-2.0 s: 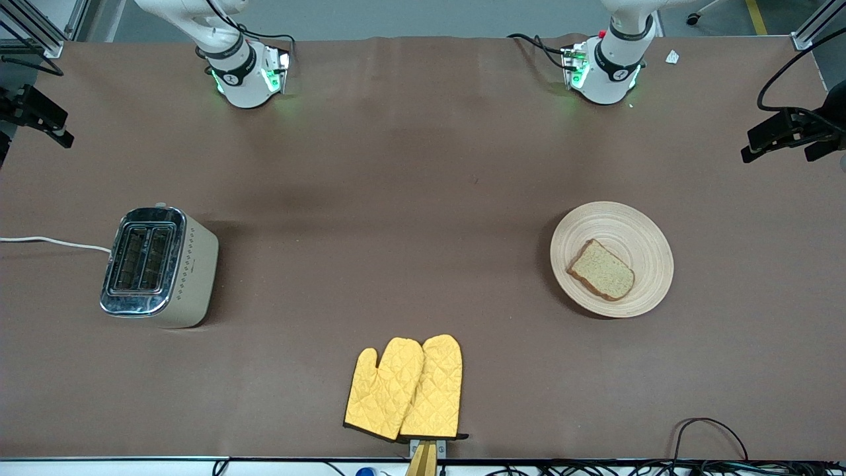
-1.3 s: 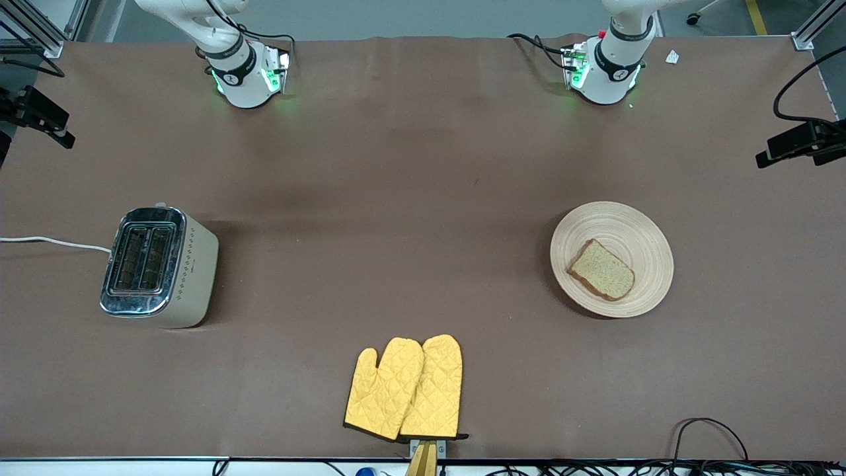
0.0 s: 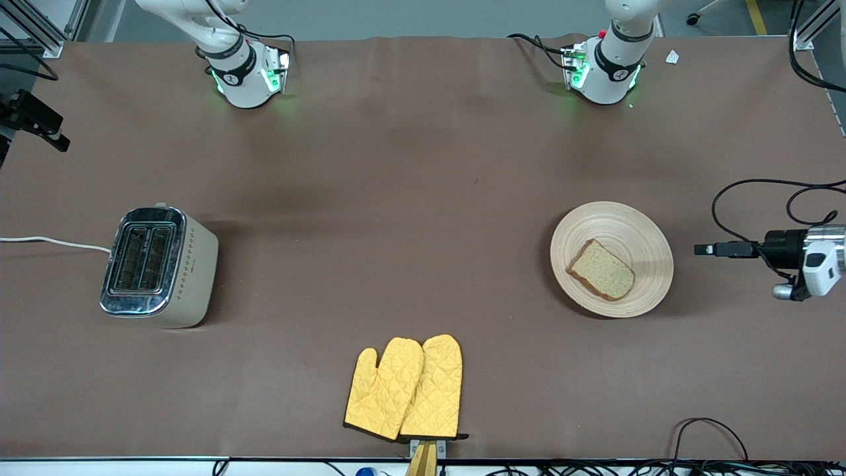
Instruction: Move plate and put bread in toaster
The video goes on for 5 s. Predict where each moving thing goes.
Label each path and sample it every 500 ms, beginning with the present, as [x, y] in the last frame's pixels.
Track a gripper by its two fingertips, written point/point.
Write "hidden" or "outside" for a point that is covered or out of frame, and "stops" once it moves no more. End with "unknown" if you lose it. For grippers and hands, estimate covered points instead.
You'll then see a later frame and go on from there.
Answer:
round wooden plate: [612, 259] [612, 259] [612, 259] [612, 259] [610, 259] [609, 259] [607, 259] [581, 257] [555, 254] [499, 260] [443, 264]
slice of bread: [601, 270] [601, 270] [601, 270] [601, 270] [600, 270] [598, 270] [597, 271] [569, 269] [542, 267] [486, 272] [431, 277]
robot's left gripper: [695, 250]/[711, 250] [685, 256]/[697, 258] [665, 257]/[676, 260] [651, 260]/[661, 262] [646, 258]/[654, 260] [648, 257]/[651, 259] [647, 254]/[648, 255] [646, 253]/[647, 253] [605, 253]/[605, 254] [543, 258]/[544, 259] [489, 261]/[491, 262]

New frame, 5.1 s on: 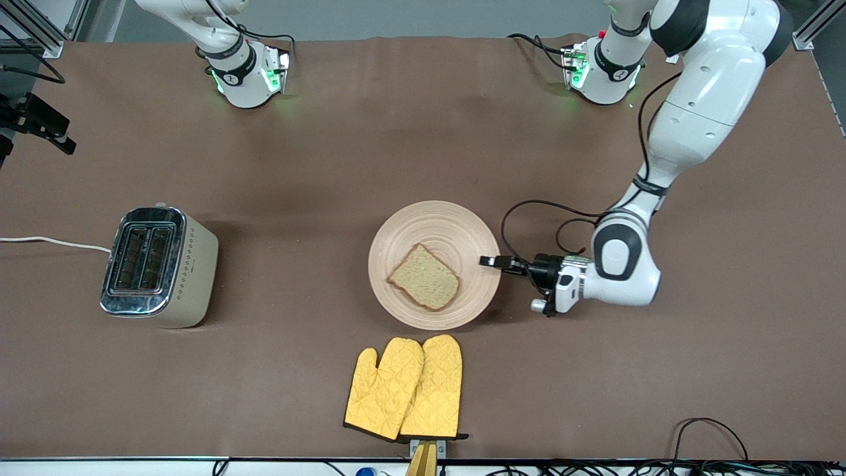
round wooden plate: [435, 264] [410, 262] [385, 259] [368, 258] stops
slice of bread: [423, 278] [400, 275] [377, 272] [361, 270] [357, 270] [357, 270] [357, 271] [357, 271] [355, 270] [311, 258] [257, 244]
robot's left gripper: [481, 261]/[483, 261] [441, 256]/[443, 257] [420, 251]/[422, 251] [406, 244]/[408, 244] [404, 247]/[414, 248] [417, 255]/[435, 257] [465, 258]/[488, 262] [562, 265]/[593, 272] [647, 252]/[689, 259] [695, 231]/[745, 232] [714, 201]/[768, 199]
robot's right gripper: [13, 153]/[72, 152] [13, 155]/[71, 155] [24, 165]/[80, 163] [120, 198]/[166, 202] [214, 240]/[252, 251] [288, 261]/[320, 273] [310, 265]/[340, 275] [320, 267]/[349, 276] [330, 270]/[344, 274] [335, 266]/[339, 267] [290, 243]/[295, 244]

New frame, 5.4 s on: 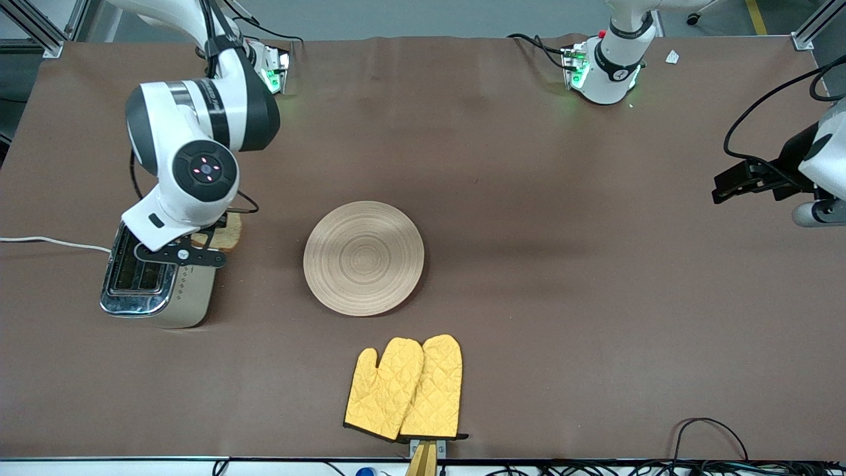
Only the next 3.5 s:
slice of bread: [211, 233] [170, 237] [129, 240] [137, 248] [143, 256] stops
robot's right gripper: [179, 224]/[185, 224] [113, 238]/[120, 239] [111, 252]/[116, 253] [121, 260]/[128, 261] [125, 255]/[154, 261] [128, 220]/[179, 232] [70, 176]/[121, 181] [58, 137]/[109, 140]

